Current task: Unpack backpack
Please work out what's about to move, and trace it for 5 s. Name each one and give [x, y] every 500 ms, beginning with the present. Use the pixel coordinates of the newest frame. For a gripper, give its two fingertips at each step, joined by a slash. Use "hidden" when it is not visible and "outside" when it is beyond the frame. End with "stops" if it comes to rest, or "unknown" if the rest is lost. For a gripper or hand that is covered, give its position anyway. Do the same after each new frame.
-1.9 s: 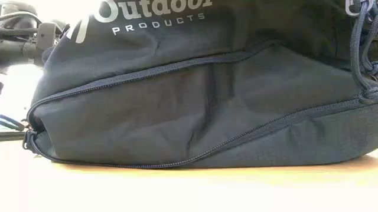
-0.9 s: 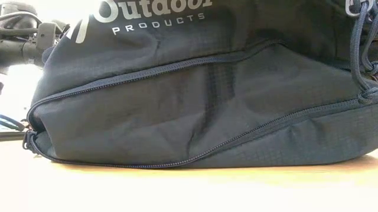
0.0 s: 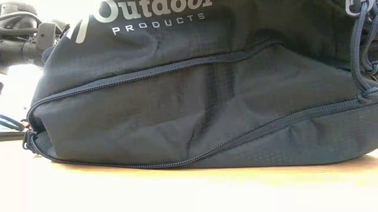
robot's left gripper: [108, 62]/[108, 62] [108, 62]/[108, 62] [108, 62]/[108, 62] [108, 62]/[108, 62] [108, 62]/[108, 62] [108, 62]/[108, 62] [108, 62]/[108, 62] [109, 57]/[109, 57] [104, 24]/[104, 24] outside [124, 30]/[122, 29]

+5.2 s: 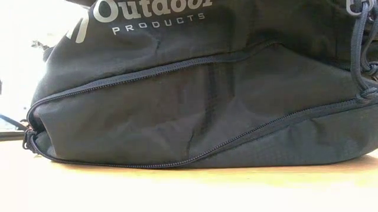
dark blue backpack: [216, 79] [216, 79] [242, 92] [274, 108] [271, 109] [280, 106] [279, 102] [279, 100] [280, 98] [279, 102] [278, 104]
robot's left gripper: [128, 15]/[117, 11] [149, 34]/[100, 16] [152, 110]/[118, 122] [166, 127]/[165, 128] [188, 117]/[188, 117] [193, 94]/[193, 94] [198, 83]/[198, 83] [199, 82]/[199, 82] [195, 86]/[195, 87] [194, 87]/[192, 89] [198, 69]/[196, 69]
robot's right gripper: [291, 55]/[290, 56] [291, 55]/[291, 56] [291, 55]/[290, 56] [291, 55]/[290, 56] [291, 55]/[290, 56] [294, 28]/[293, 30] outside outside [280, 24]/[267, 22] [289, 0]/outside [296, 86]/[279, 69]

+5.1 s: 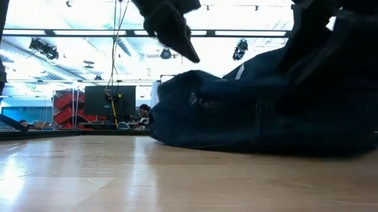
dark blue backpack: [278, 104] [274, 107] [266, 105] [262, 104] [260, 102] [260, 102] [260, 102] [262, 103] [267, 101] [265, 90] [266, 90]
robot's left gripper: [199, 61]/[197, 60] [183, 37]/[175, 32] [190, 51]/[179, 44] [192, 74]/[189, 65] [201, 94]/[201, 87] [211, 91]/[214, 84] [217, 98]/[220, 95] [217, 103]/[217, 103] [192, 94]/[192, 94] [177, 72]/[177, 72] [179, 69]/[179, 69]
robot's right gripper: [293, 89]/[278, 73] [260, 88]/[259, 87] [243, 65]/[243, 65] [233, 60]/[233, 60] [224, 58]/[224, 58] [224, 59]/[224, 59] [220, 58]/[220, 58] [235, 56]/[235, 56] [296, 54]/[296, 54] outside outside

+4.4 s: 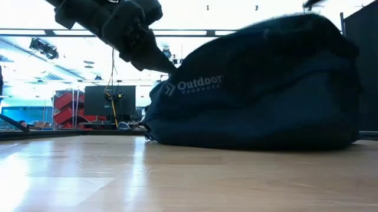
dark blue backpack: [265, 90] [266, 90] [267, 90] [270, 91] [273, 92] [277, 94] [279, 94] [280, 93] [281, 96] [281, 98] [281, 94]
robot's left gripper: [177, 73]/[177, 73] [178, 70]/[178, 70] [180, 66]/[180, 66] [180, 61]/[180, 61] [161, 75]/[161, 75] [132, 94]/[132, 94] [136, 84]/[136, 84] [149, 44]/[148, 43] [163, 71]/[160, 70] [167, 70]/[166, 73] [166, 62]/[165, 65]
robot's right gripper: outside outside [203, 12]/[210, 11] [196, 64]/[200, 61] [261, 72]/[261, 72] [328, 59]/[328, 59] [305, 22]/[304, 20] [259, 18]/[260, 17] [240, 61]/[242, 57] [244, 69]/[244, 68] [231, 40]/[231, 40]

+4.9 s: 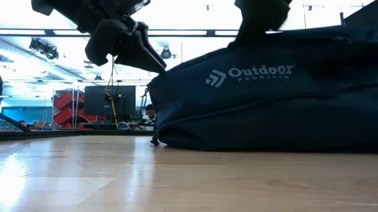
dark blue backpack: [280, 94] [286, 95] [291, 96] [294, 98] [294, 98] [294, 100] [294, 98] [294, 94] [294, 91] [294, 93] [294, 101]
robot's left gripper: [166, 67]/[165, 70] [165, 57]/[164, 60] [161, 39]/[154, 37] [163, 28]/[156, 22] [194, 54]/[191, 46] [213, 81]/[213, 75] [213, 92]/[213, 92] [214, 93]/[214, 93] [216, 90]/[216, 90] [215, 62]/[215, 62] [210, 47]/[210, 47]
robot's right gripper: [234, 48]/[234, 48] [227, 15]/[227, 15] [308, 25]/[308, 25] [334, 47]/[334, 47] [325, 48]/[325, 48] [316, 45]/[316, 45] [298, 27]/[298, 27] outside outside [222, 47]/[221, 47] [231, 85]/[231, 81]

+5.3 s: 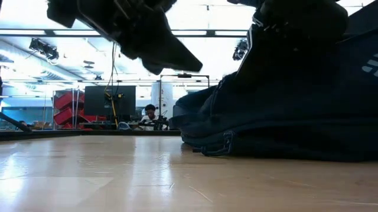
dark blue backpack: [294, 104] [294, 103] [294, 104] [297, 107] [296, 104] [294, 100] [291, 95] [291, 95] [291, 103] [292, 107] [288, 114]
robot's left gripper: [201, 70]/[201, 69] [215, 88]/[218, 84] [214, 107]/[214, 107] [183, 115]/[183, 115] [155, 107]/[155, 107] [173, 104]/[173, 104] [174, 105]/[174, 105] stops
robot's right gripper: [233, 89]/[233, 89] [229, 87]/[229, 87] [228, 87]/[228, 87] [266, 79]/[266, 79] [302, 75]/[301, 75] [283, 75]/[282, 75] outside [167, 37]/[178, 46] [172, 97]/[182, 92] [192, 114]/[193, 114] [210, 111]/[210, 111]

